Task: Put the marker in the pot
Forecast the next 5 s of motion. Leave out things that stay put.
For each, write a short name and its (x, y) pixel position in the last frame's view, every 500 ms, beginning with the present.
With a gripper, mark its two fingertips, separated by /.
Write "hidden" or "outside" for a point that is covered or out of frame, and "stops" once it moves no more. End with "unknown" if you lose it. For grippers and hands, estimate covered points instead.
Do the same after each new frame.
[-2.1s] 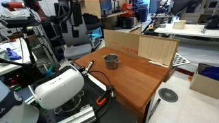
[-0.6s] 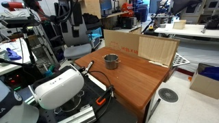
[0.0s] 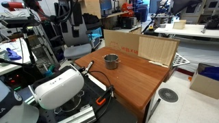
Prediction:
gripper: (76, 37)/(66, 33) (78, 37)/(67, 33) (84, 41)/(73, 37) (88, 46)/(78, 43) (91, 54)/(82, 50) (93, 59)/(84, 56) (93, 63)/(83, 59) (95, 65)/(86, 61) (94, 67)/(87, 64) (92, 66)/(90, 65) (93, 65)/(91, 64)

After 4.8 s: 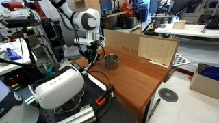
black and white marker: (90, 66) (89, 62) (88, 58) (90, 48) (97, 37) (103, 36) (109, 42) (111, 50) (114, 57) stops
gripper: (93, 66)/(90, 65) (94, 63)/(92, 63) (92, 58)/(90, 57) (93, 47)/(91, 47) (101, 32)/(99, 32) (108, 32)/(106, 32) (113, 39)/(111, 38) (115, 47)/(113, 46) (118, 56)/(116, 55) (120, 57)/(114, 55) (121, 56)/(112, 53)

